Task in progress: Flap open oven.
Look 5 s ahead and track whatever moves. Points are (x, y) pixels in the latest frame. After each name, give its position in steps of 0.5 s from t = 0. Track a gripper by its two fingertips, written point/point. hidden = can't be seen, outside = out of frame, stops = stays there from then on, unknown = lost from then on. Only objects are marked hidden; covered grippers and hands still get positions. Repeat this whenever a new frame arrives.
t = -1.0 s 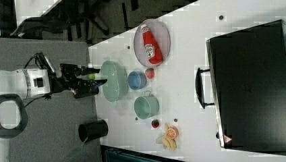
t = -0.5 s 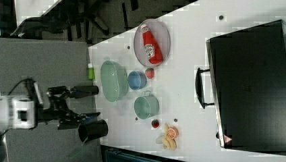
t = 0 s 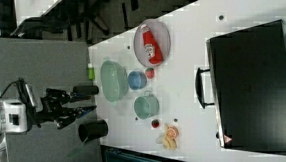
blue oven door with black handle: (211, 88) (211, 88) (211, 88) (211, 88) (211, 88) (211, 88) (211, 88) (211, 88) (208, 88) (202, 87) (202, 86)
black robot gripper: (96, 107)/(90, 97) (109, 108)/(105, 102) (127, 106)/(125, 102) (163, 101)/(159, 103) (199, 96)/(195, 104) (205, 94)/(199, 102) (210, 91)/(203, 99) (211, 90)/(202, 95) (205, 89)/(197, 90) (194, 86)/(189, 88) (194, 90)/(190, 91)

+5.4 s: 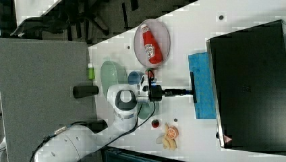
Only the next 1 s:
black robot gripper: (194, 93)/(190, 93) (171, 89)/(168, 88) (148, 86)/(146, 83)

